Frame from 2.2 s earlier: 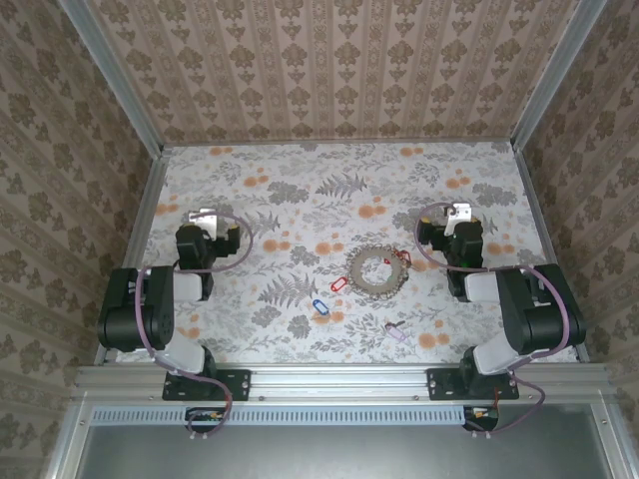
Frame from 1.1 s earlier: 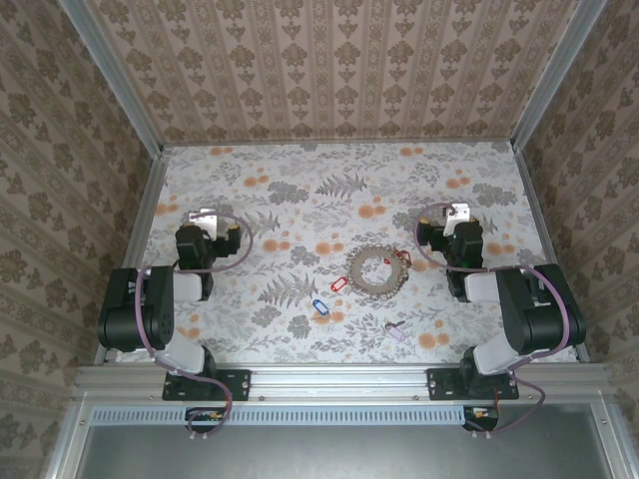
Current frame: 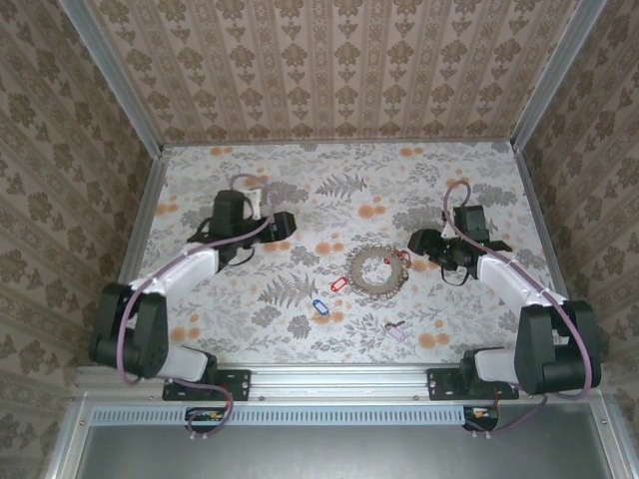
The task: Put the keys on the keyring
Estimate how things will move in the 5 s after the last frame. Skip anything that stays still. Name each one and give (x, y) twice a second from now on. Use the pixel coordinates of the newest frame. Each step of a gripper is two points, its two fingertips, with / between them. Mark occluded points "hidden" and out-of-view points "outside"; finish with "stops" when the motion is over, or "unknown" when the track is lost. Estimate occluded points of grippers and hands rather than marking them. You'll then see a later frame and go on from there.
metal keyring disc with tags: (376, 271) (376, 271) (376, 271) (376, 271) (377, 270) (378, 260) (379, 251) (380, 229) (383, 207) (384, 202) (382, 200)
robot's left gripper: (271, 225)/(292, 221) (337, 239)/(352, 241) (353, 247)/(365, 248) (358, 253)/(369, 255) (358, 255)/(368, 255) (357, 254)/(367, 255) (341, 236)/(359, 238) (322, 209)/(342, 204) (334, 211)/(348, 201) (352, 211)/(362, 201) (359, 204)/(364, 198)
robot's right gripper: (411, 243)/(428, 253) (403, 257)/(416, 264) (400, 265)/(412, 272) (398, 267)/(408, 273) (393, 265)/(402, 270) (395, 266)/(398, 267) (398, 255)/(399, 256) (403, 227)/(404, 227) (408, 208)/(408, 209) (407, 205)/(408, 206) (403, 203)/(403, 205)

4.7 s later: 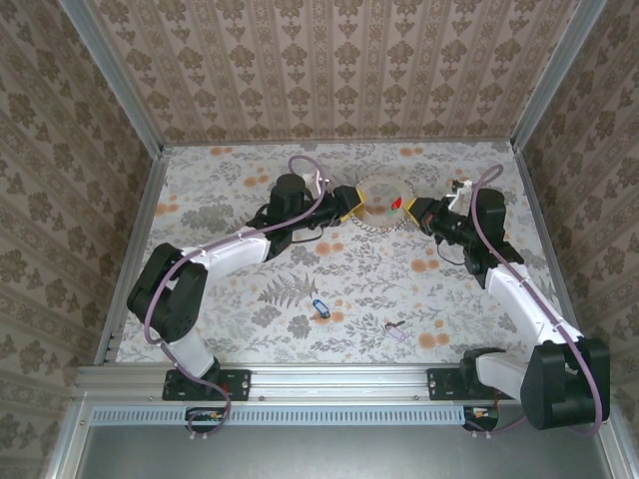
metal keyring disc with tags: (383, 202) (380, 200) (388, 195) (387, 194) (384, 194) (380, 196) (372, 196) (366, 196) (361, 198) (357, 197) (357, 194)
robot's left gripper: (357, 206)/(364, 198) (360, 202)/(364, 197) (356, 209)/(366, 196) (360, 208)/(366, 199) (365, 201)/(368, 196) (366, 193)/(367, 191) (356, 189)/(357, 187) (352, 186)/(353, 186) (348, 189)/(349, 189) (345, 186)/(346, 186) (344, 184)/(345, 185)
robot's right gripper: (405, 205)/(406, 206) (402, 203)/(403, 205) (411, 200)/(411, 201) (408, 201)/(409, 202) (405, 199)/(405, 201) (403, 199)/(404, 202) (414, 207)/(423, 214) (420, 225)/(429, 221) (391, 241)/(394, 237) (383, 240)/(386, 235) (376, 236)/(380, 230)

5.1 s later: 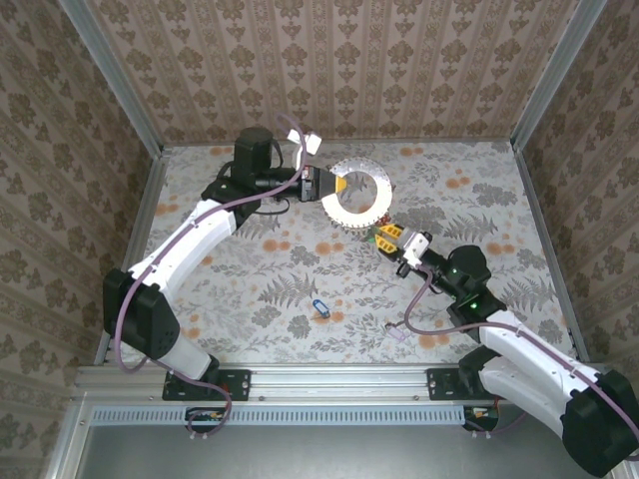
robot's left gripper: (344, 184)/(345, 184) (344, 183)/(345, 184) (344, 183)/(345, 184) (345, 182)/(346, 182) (341, 183)/(342, 183) (339, 185)/(340, 184) (337, 184)/(338, 184) (340, 186)/(341, 186) (334, 184)/(335, 184) (332, 187)/(335, 187) (330, 196)/(335, 194)
robot's right gripper: (375, 235)/(379, 229) (373, 230)/(377, 224) (374, 225)/(377, 220) (375, 223)/(378, 220) (378, 220)/(379, 219) (377, 218)/(377, 218) (375, 218)/(376, 218) (375, 220)/(375, 220) (376, 218)/(377, 218) (374, 217)/(374, 216) (374, 213)/(374, 213)

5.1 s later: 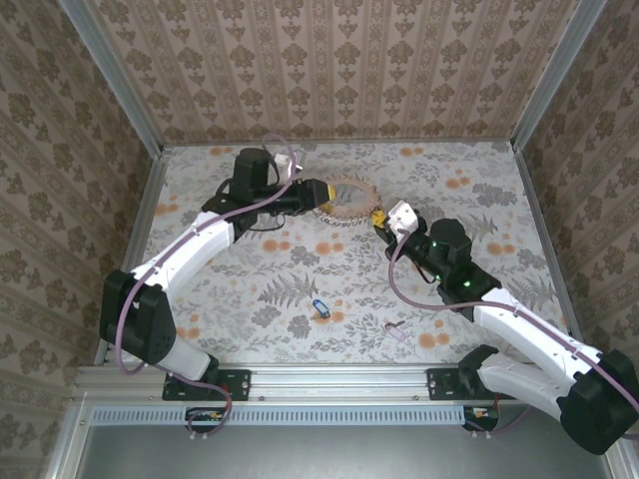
metal keyring disc with tags: (347, 200) (368, 237) (361, 250) (346, 262) (352, 266) (351, 270) (346, 272) (347, 271) (349, 270) (351, 271) (354, 272)
robot's left gripper: (327, 199)/(334, 195) (321, 215)/(331, 209) (325, 220)/(337, 222) (326, 229)/(333, 240) (337, 234)/(340, 244) (342, 237)/(344, 247) (345, 242)/(347, 251) (346, 246)/(347, 249) (348, 247)/(348, 247) stops
robot's right gripper: (375, 215)/(375, 215) (377, 213)/(378, 213) (370, 228)/(370, 228) (356, 239)/(357, 239) (353, 244)/(353, 243) (352, 246)/(352, 245) (351, 245)/(351, 244) (351, 244)/(351, 244) (351, 244)/(351, 243) (361, 247)/(362, 238) (354, 248)/(355, 239)

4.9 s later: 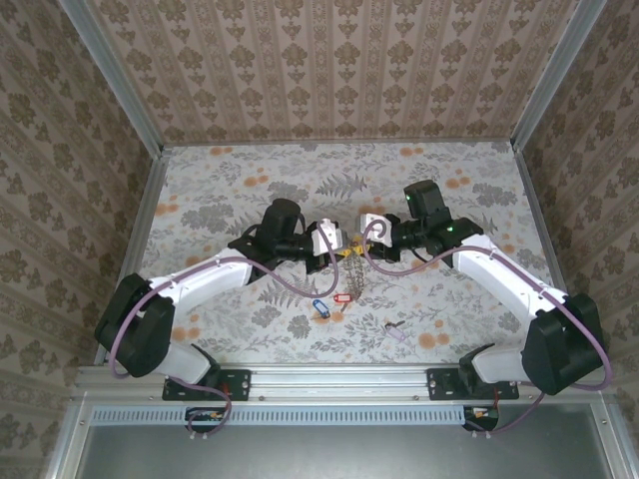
metal keyring disc with tags: (354, 272) (353, 271) (351, 270) (350, 270) (352, 267) (353, 266) (352, 263) (348, 254) (347, 249) stops
robot's left gripper: (349, 251)/(349, 251) (349, 250)/(349, 250) (349, 249)/(349, 249) (349, 244)/(350, 249) (349, 242)/(350, 247) (351, 242)/(351, 244) (350, 242)/(350, 242) (343, 229)/(343, 229) stops
robot's right gripper: (355, 248)/(355, 239) (355, 247)/(355, 243) (355, 248)/(355, 245) (355, 246)/(355, 245) (354, 244)/(354, 243) (354, 242)/(354, 242) (356, 245)/(356, 238) (390, 238)/(400, 234) (391, 306)/(402, 308) (387, 319)/(394, 320) (386, 322)/(394, 323)

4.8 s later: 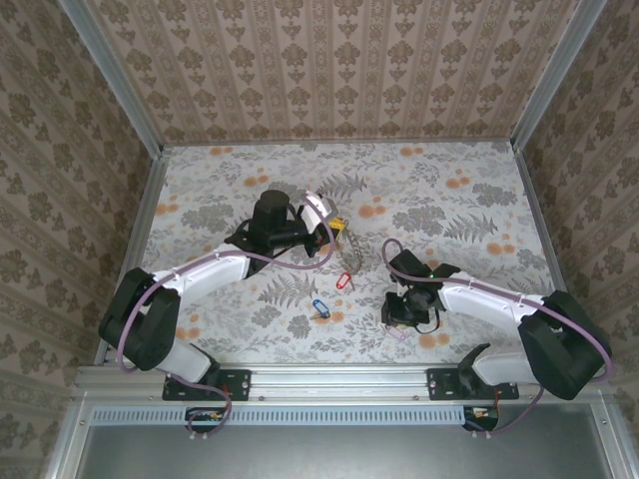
key with pink tag: (395, 330) (393, 330) (393, 330) (395, 326) (397, 316) stops
robot's right gripper: (386, 321)/(394, 322) (387, 323)/(392, 323) (383, 321)/(388, 322) (386, 322)/(387, 322) (396, 299)/(398, 300) stops

